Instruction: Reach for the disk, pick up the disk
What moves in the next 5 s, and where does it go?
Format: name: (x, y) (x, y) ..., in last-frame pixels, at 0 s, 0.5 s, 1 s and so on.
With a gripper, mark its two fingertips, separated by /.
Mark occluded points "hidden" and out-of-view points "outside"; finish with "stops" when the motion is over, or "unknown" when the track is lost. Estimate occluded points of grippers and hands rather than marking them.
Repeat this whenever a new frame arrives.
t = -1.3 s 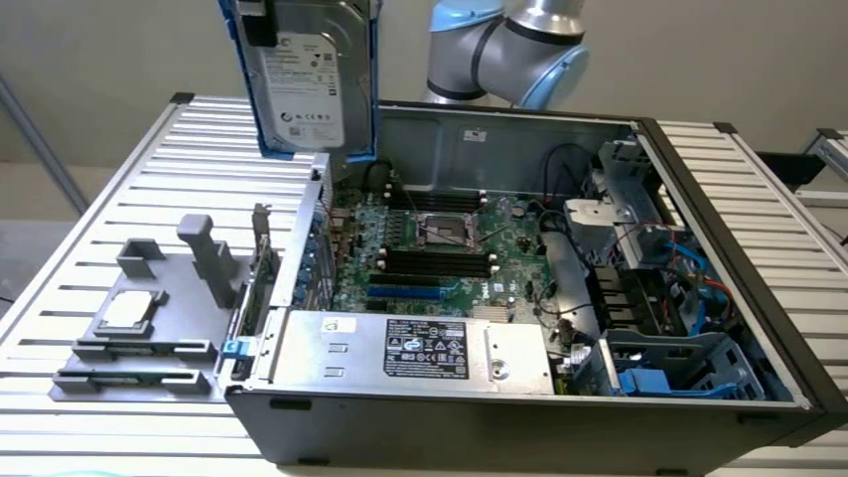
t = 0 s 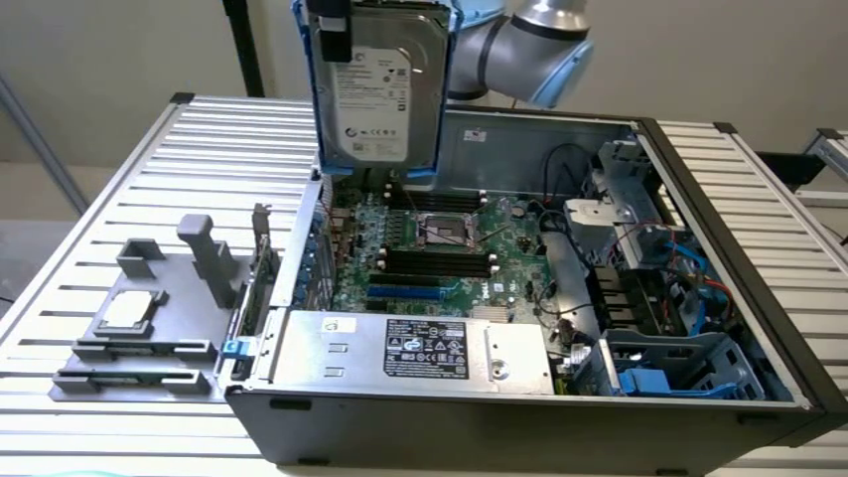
hard drive in blue caddy: (379, 86) (407, 94) (436, 101) (466, 109) (496, 119) (524, 128) (552, 137) (580, 146) (605, 156) (625, 168) (647, 182)
black gripper: (337, 58)/(339, 45) (367, 66)/(369, 53) (398, 74)/(398, 61) (429, 82)/(427, 69) (459, 91)/(456, 78) (489, 101)/(484, 87) (518, 111)/(512, 97) (547, 122)/(540, 108) (572, 134)/(564, 120) (593, 151)/(585, 136) (616, 168)/(607, 152)

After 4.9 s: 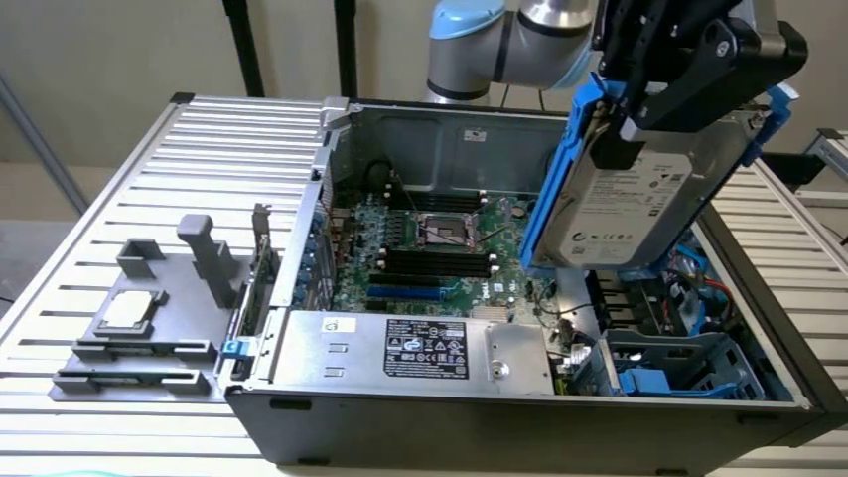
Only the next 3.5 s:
hard drive in blue caddy: (640, 178) (670, 195) (696, 212) (726, 230) (749, 239) (768, 241) (788, 244) (799, 245)
black gripper: (611, 164)/(602, 148) (639, 183)/(629, 167) (670, 201)/(658, 184) (708, 219)/(695, 201) (740, 228)/(726, 210) (767, 231)/(752, 212) (793, 233)/(778, 214) (810, 235)/(794, 216)

